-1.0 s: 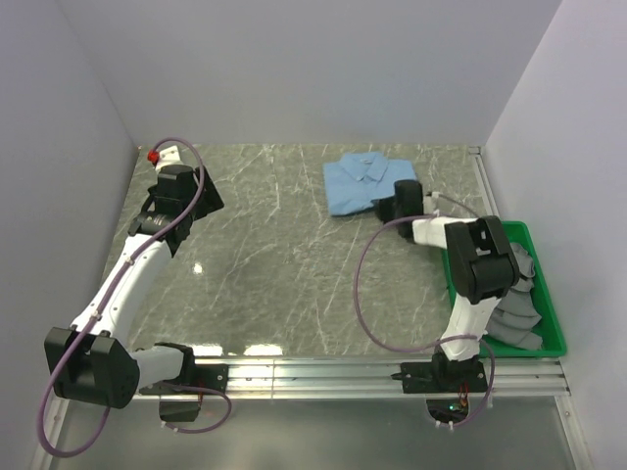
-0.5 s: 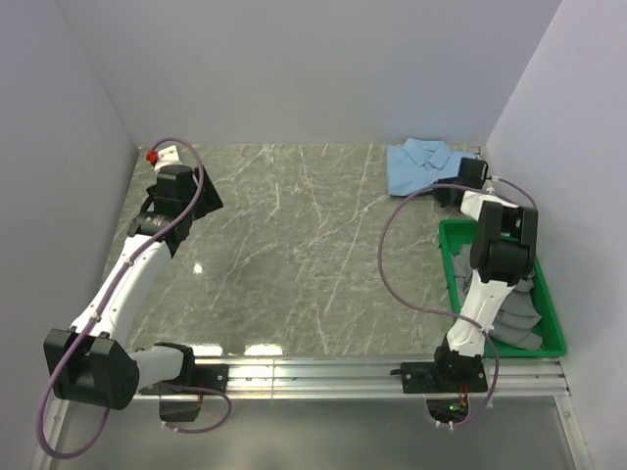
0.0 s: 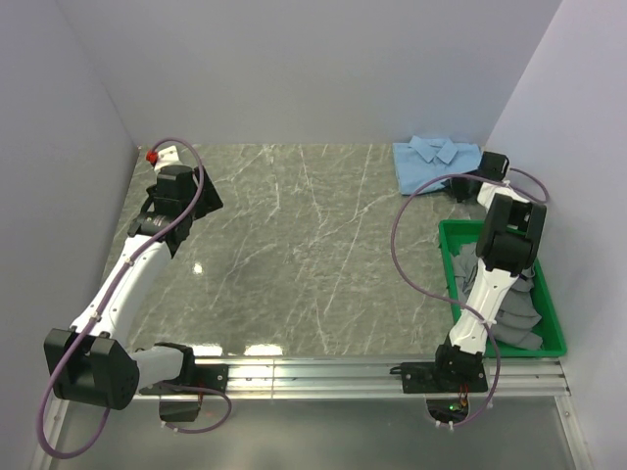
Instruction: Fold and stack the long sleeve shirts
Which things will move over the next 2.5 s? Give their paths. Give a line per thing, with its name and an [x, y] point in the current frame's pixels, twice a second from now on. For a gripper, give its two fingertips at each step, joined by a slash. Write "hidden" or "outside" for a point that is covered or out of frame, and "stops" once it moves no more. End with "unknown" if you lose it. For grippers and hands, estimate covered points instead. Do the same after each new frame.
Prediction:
robot's left gripper: [184, 208]/[213, 196] [182, 205]/[212, 193] [177, 202]/[208, 189] [158, 193]/[194, 177] [90, 229]/[129, 206] [113, 267]/[143, 243]
robot's right gripper: [443, 185]/[443, 186] [441, 189]/[444, 199] [457, 162]/[466, 186] [498, 157]/[525, 182] [485, 230]/[516, 245] [473, 240]/[505, 253]

